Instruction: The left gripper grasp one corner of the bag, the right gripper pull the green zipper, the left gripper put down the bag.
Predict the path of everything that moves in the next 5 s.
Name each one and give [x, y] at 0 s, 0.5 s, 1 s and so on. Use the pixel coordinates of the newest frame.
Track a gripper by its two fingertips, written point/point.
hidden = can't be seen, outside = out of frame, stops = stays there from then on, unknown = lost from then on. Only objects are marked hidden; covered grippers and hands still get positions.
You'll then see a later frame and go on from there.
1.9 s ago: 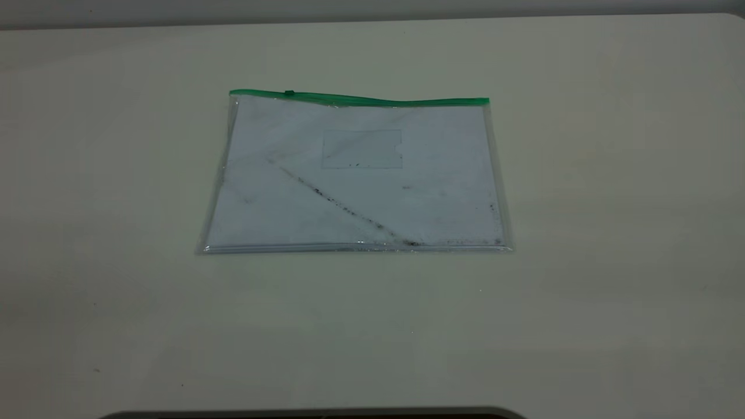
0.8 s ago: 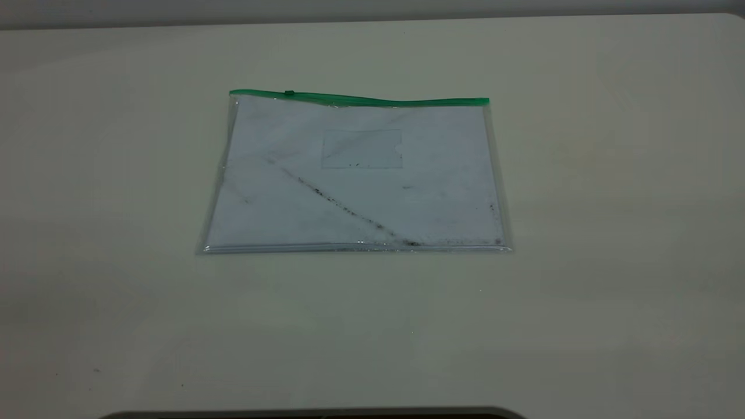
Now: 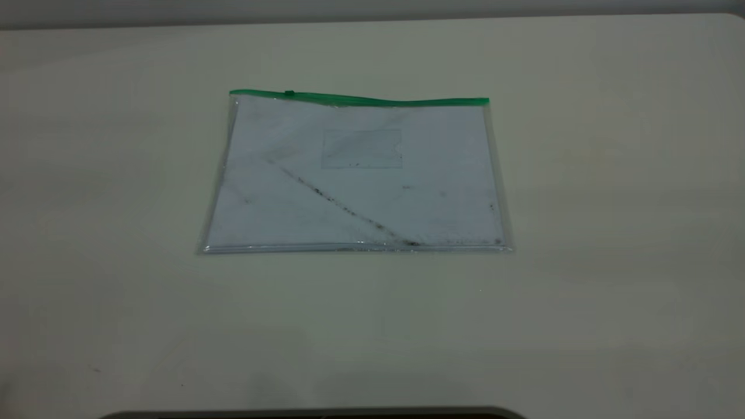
clear document bag with green zipper: [357, 173] [357, 173] [357, 173] [357, 173] [357, 173] [357, 173] [355, 170] [350, 163] [348, 161] [364, 182] [379, 204]
green zipper slider: [289, 93] [289, 93] [289, 93] [289, 92] [289, 91] [289, 90] [299, 77] [317, 53] [336, 36] [358, 49] [380, 62]
robot's left gripper: outside outside outside [166, 45]/[202, 43] [204, 97]/[236, 93] [232, 118]/[260, 110] [265, 116]/[269, 115] [277, 54]/[277, 56] [305, 64]/[304, 66] [352, 82]/[351, 85] [361, 84]/[359, 87]
robot's right gripper: outside outside outside outside outside outside outside outside [483, 28]/[515, 5] [399, 59]/[426, 36] [370, 78]/[396, 58]

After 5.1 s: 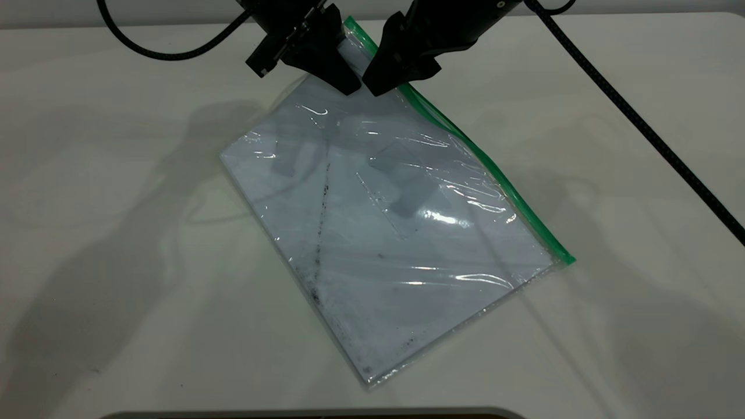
clear document bag with green zipper: [383, 210] [383, 210] [372, 186] [351, 140] [359, 142] [365, 146] [371, 151] [368, 152] [361, 151] stops
green zipper slider: [385, 65] [388, 66] [382, 47] [370, 17] [381, 17] [384, 17] [389, 20] [392, 28] [398, 45] [425, 70] [467, 107]
robot's left gripper: [361, 83]/[359, 86] [361, 83]/[359, 86] [356, 55]/[354, 58] [328, 22]/[327, 25] [338, 22]/[337, 25] [350, 24]/[349, 27] [357, 27]/[356, 29] [353, 25]/[352, 28] [344, 24]/[343, 27] [330, 15]/[329, 18] [314, 13]/[313, 16]
robot's right gripper: [370, 83]/[396, 63] [381, 76]/[390, 69] [385, 69]/[390, 65] [412, 74]/[417, 70] [394, 42]/[415, 28] [378, 27]/[404, 14] [384, 26]/[390, 23] [393, 36]/[394, 35] [397, 54]/[399, 54] [421, 77]/[422, 76] [449, 117]/[451, 116]

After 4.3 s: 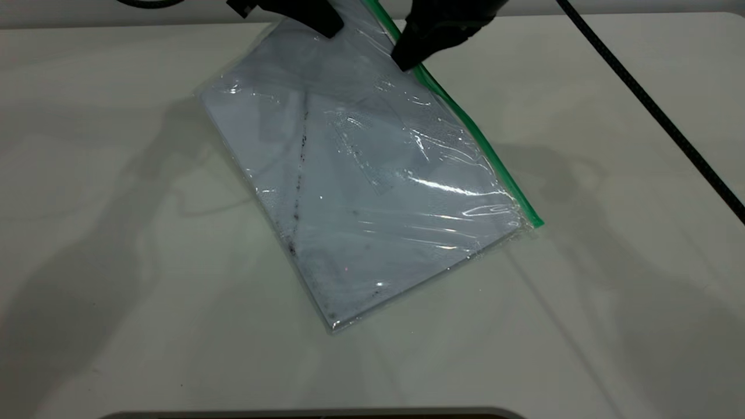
clear document bag with green zipper: [360, 148] [363, 146] [366, 145] [369, 143] [363, 157] [358, 172] [352, 186] [349, 194] stops
green zipper slider: [406, 54] [448, 91] [491, 128] [533, 165] [530, 174] [525, 182] [521, 187] [516, 182] stops
robot's left gripper: [338, 20]/[337, 23] [320, 14]/[319, 17] [313, 13]/[312, 16] [313, 13]/[312, 16] [308, 14]/[307, 16] [299, 19]/[298, 23] [309, 46]/[310, 68] outside outside outside outside
robot's right gripper: [410, 65]/[412, 64] [436, 101]/[437, 100] [476, 141]/[477, 139] [529, 174]/[530, 173] [549, 179]/[552, 177] [523, 165]/[543, 148] [511, 155]/[534, 135] [486, 6]/outside outside outside outside

